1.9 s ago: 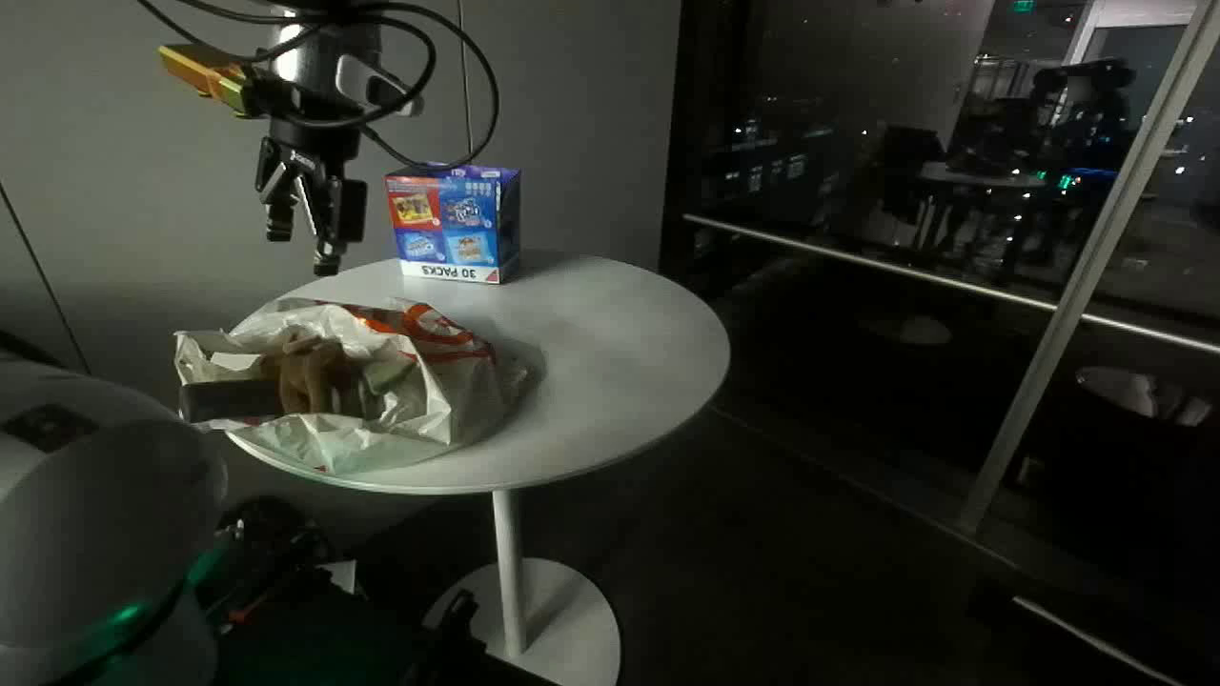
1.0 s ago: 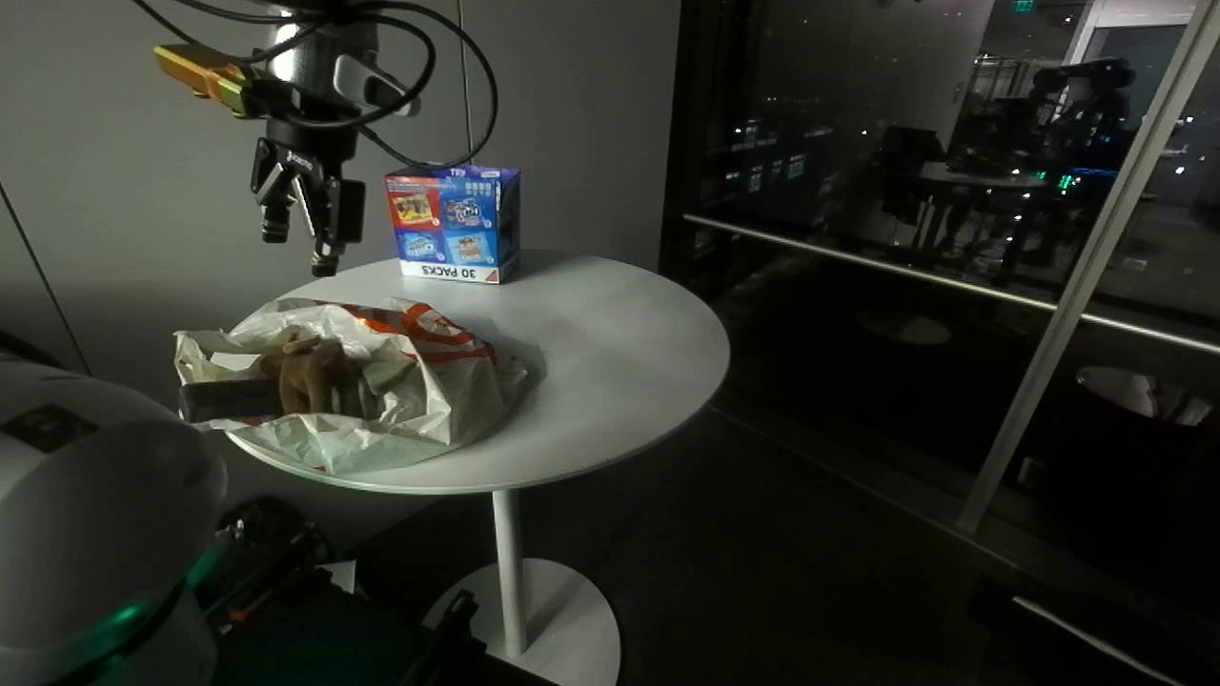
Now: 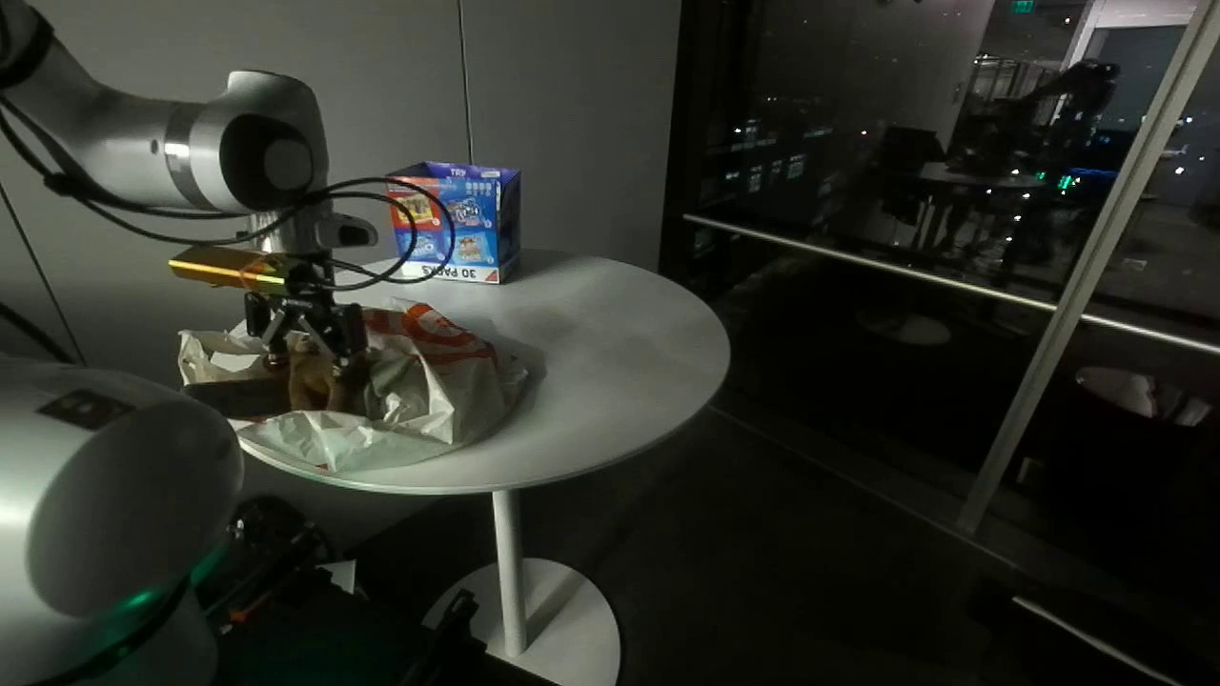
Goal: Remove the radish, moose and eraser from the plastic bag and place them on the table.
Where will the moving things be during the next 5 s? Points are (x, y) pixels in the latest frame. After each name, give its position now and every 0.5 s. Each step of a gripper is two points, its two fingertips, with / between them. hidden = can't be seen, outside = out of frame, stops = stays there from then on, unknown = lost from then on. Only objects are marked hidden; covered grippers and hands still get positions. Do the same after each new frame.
brown plush moose: (322, 377) (352, 378) (372, 365) (364, 296) (345, 226) (385, 207) (411, 182) (428, 164) (408, 186) (385, 197) (366, 215)
red plush radish with green leaves: (395, 383) (417, 379) (432, 374) (424, 366) (366, 358) (355, 358) (377, 369) (395, 378) stops
black block eraser: (234, 398) (263, 395) (289, 397) (309, 405) (304, 404) (290, 393) (323, 397) (349, 400) stops
white and orange plastic bag: (356, 385) (376, 380) (388, 374) (391, 362) (380, 345) (394, 336) (420, 338) (443, 341) (446, 355) (440, 363) (437, 368)
gripper: (342, 379)/(283, 369) (375, 393)/(336, 391) (372, 373)/(363, 372) (363, 294)/(359, 294) (307, 206)/(303, 208) (396, 209)/(394, 213) (437, 175)/(438, 180) (417, 137)/(422, 145) (406, 167)/(411, 177) (388, 161)/(391, 168) (354, 205)/(354, 209)

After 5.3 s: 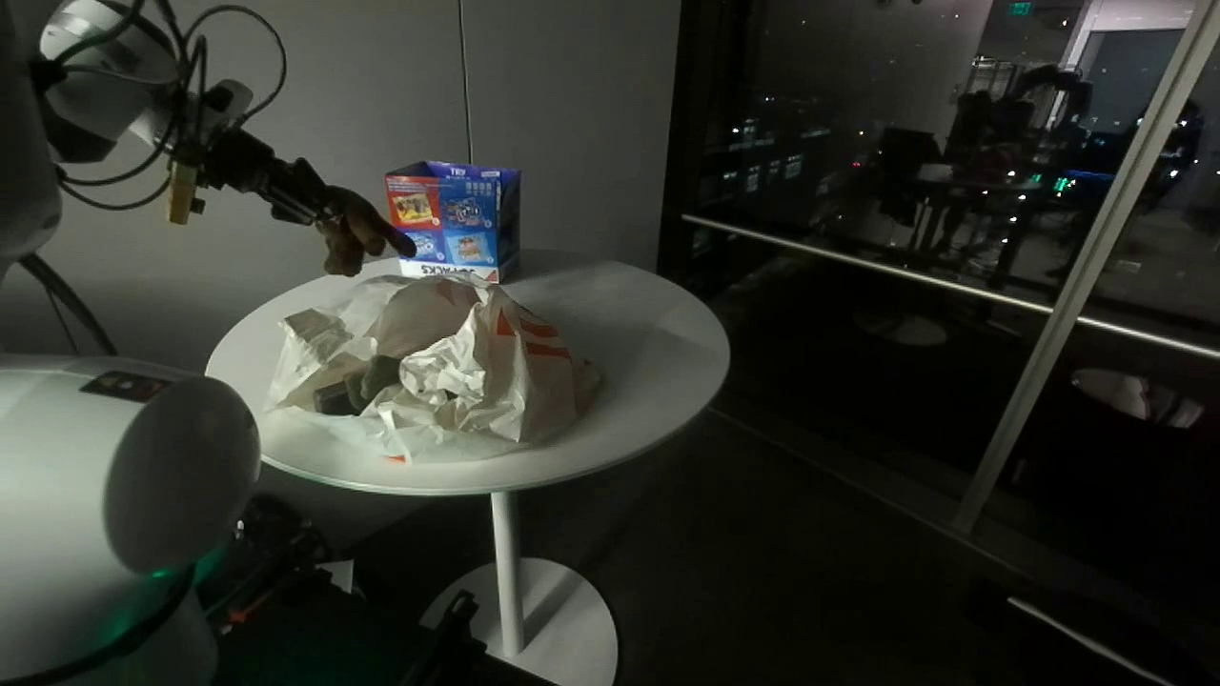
brown plush moose: (358, 231) (376, 266) (360, 290) stops
black block eraser: (349, 394) (349, 394) (349, 394) (349, 394) (349, 394) (349, 394) (349, 394) (349, 394) (349, 394) (349, 394) (337, 372)
gripper: (350, 221)/(348, 224) (374, 249)/(367, 255) (355, 256)/(321, 269) (359, 243)/(319, 255) (380, 296)/(355, 303) (397, 365)/(380, 366) (415, 359)/(397, 359) (416, 353)/(393, 345) (420, 390)/(395, 377) (411, 402)/(394, 392) (404, 373)/(392, 367)

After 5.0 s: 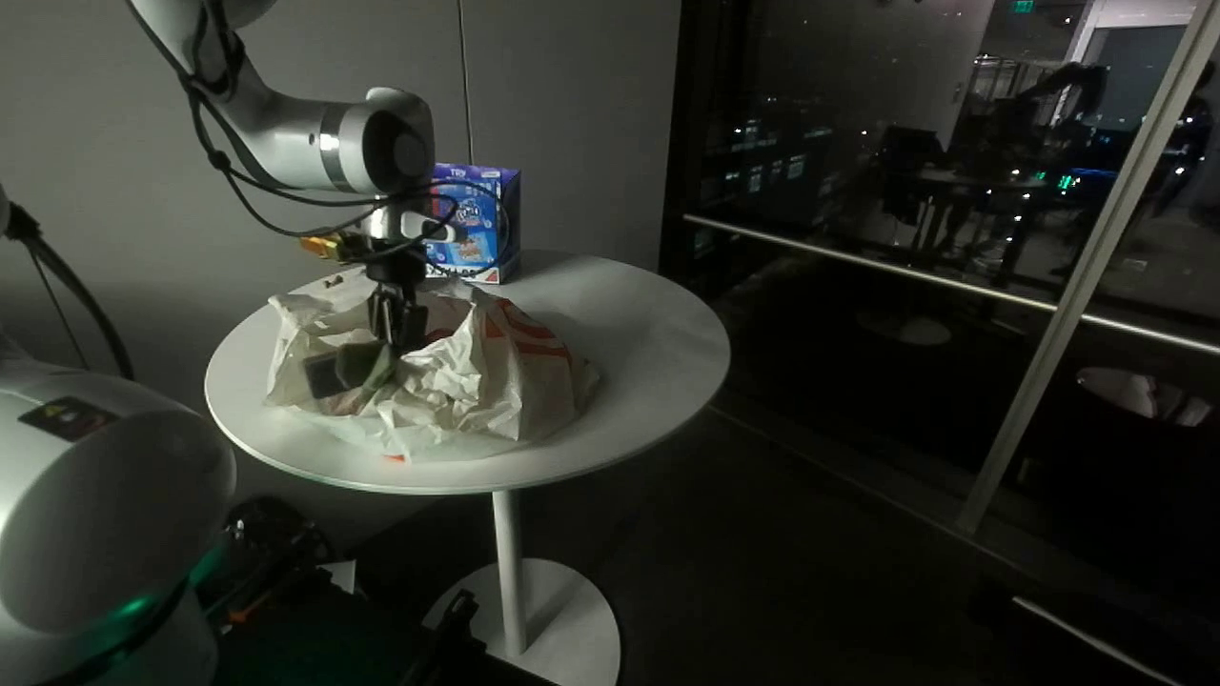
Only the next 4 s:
red plush radish with green leaves: (389, 362) (339, 309) (324, 273) (314, 240) (330, 235) (345, 240) (355, 270) stops
black block eraser: (337, 372) (253, 313) (245, 294) (245, 279) (282, 268) (316, 264) (328, 277) (330, 276) hidden
gripper: (404, 373)/(392, 367) (336, 322)/(318, 315) (321, 276)/(295, 270) (311, 249)/(286, 252) (310, 202)/(288, 211) (348, 248)/(327, 257) (355, 262)/(320, 272) (382, 239)/(332, 252) (331, 235)/(274, 237)

